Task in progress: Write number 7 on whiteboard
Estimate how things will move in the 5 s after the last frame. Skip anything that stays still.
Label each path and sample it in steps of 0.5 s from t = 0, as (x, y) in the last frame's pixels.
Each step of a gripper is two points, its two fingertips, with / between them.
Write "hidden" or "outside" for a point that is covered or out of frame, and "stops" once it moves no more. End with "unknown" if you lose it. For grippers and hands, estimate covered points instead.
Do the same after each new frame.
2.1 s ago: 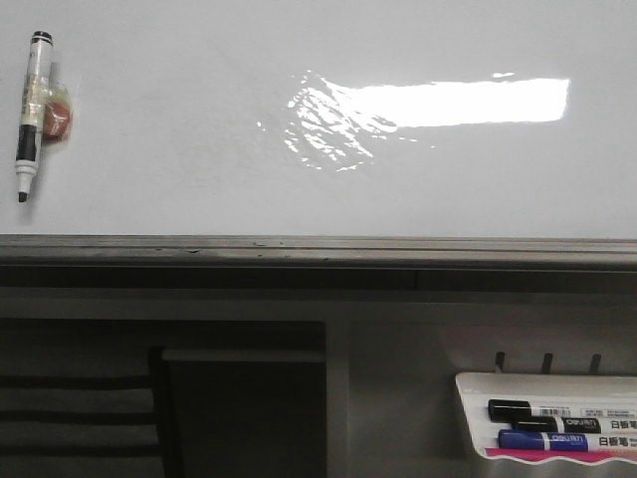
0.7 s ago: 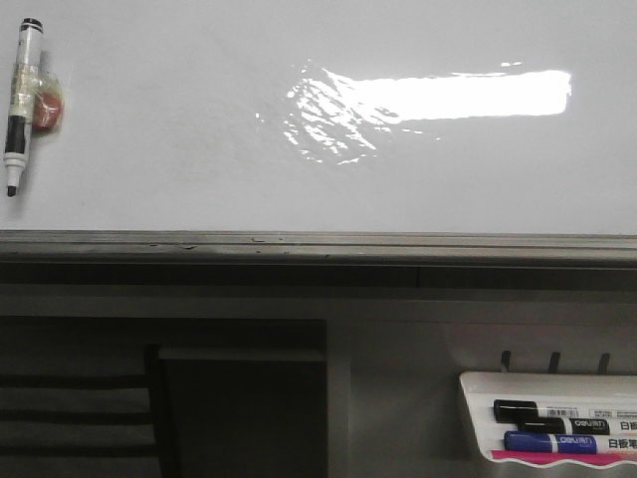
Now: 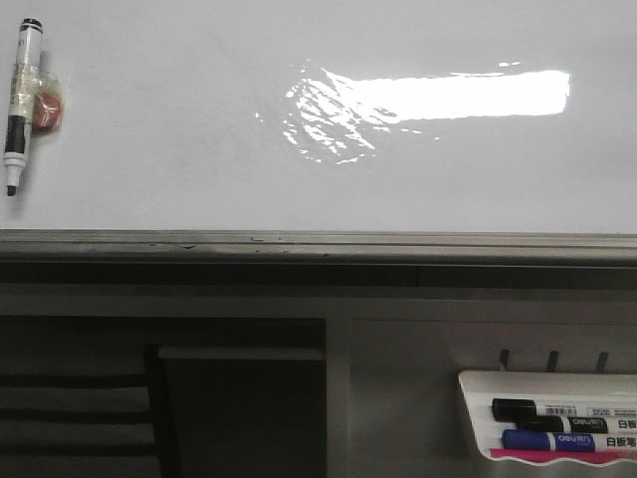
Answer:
black whiteboard marker with taped red magnet: (25, 106) (25, 106) (25, 106) (25, 106) (25, 106) (25, 106) (25, 106) (24, 105) (19, 104) (102, 100) (171, 90)
left gripper: outside outside outside outside outside (12, 68)/(20, 121) (44, 85)/(44, 140) (52, 90)/(44, 145) (19, 65)/(23, 149) (56, 88)/(71, 165) (113, 97)/(127, 171)
right gripper: outside outside outside outside outside outside outside outside outside (454, 38)/(484, 42) (339, 38)/(371, 47)

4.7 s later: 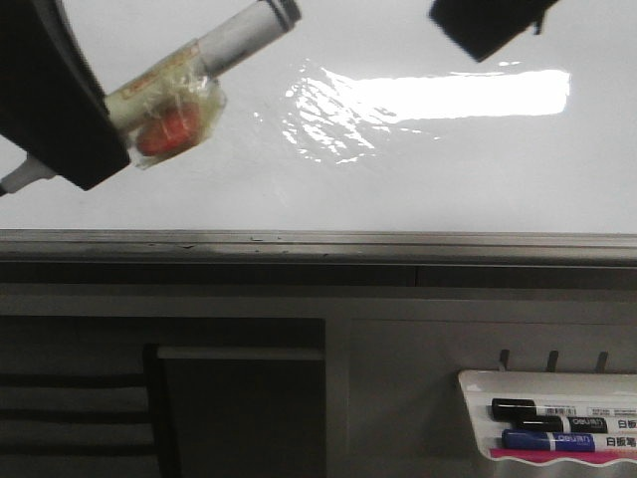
black whiteboard marker with taped red magnet: (159, 98) (179, 86) (184, 82) (247, 73) (324, 63) (393, 49) (426, 21) (413, 41) (439, 69) (477, 80) (475, 100)
left gripper: (92, 112)/(110, 173) (127, 88)/(138, 169) (133, 83)/(142, 164) (101, 57)/(111, 117) (59, 25)/(71, 59) (25, 0)/(40, 13) outside outside outside outside outside
right gripper: (454, 38)/(484, 42) (263, 38)/(297, 50) (238, 43)/(270, 53) (286, 42)/(316, 51) (353, 40)/(379, 47) (414, 34)/(437, 39) (454, 13)/(475, 15) (434, 30)/(459, 35) (455, 51)/(483, 59) (495, 60)/(523, 66) (492, 78)/(521, 83)

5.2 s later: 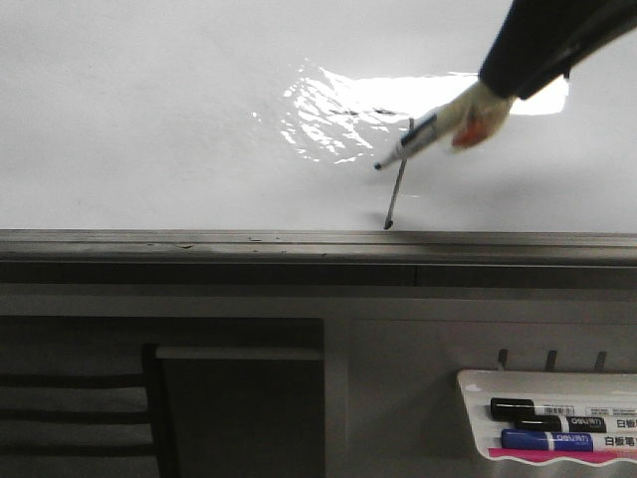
black whiteboard marker with taped red magnet: (474, 108) (451, 40) (437, 1) (433, 5) (428, 11) (424, 6) (241, 47) (58, 87) (9, 103) (11, 112) (9, 112)
left gripper: outside outside (341, 27)/(358, 101) (378, 20)/(398, 110) (386, 15)/(396, 106) (388, 8)/(396, 99) (226, 41)/(230, 120) (63, 73)/(63, 142) (33, 87)/(32, 155) (33, 90)/(46, 159) outside

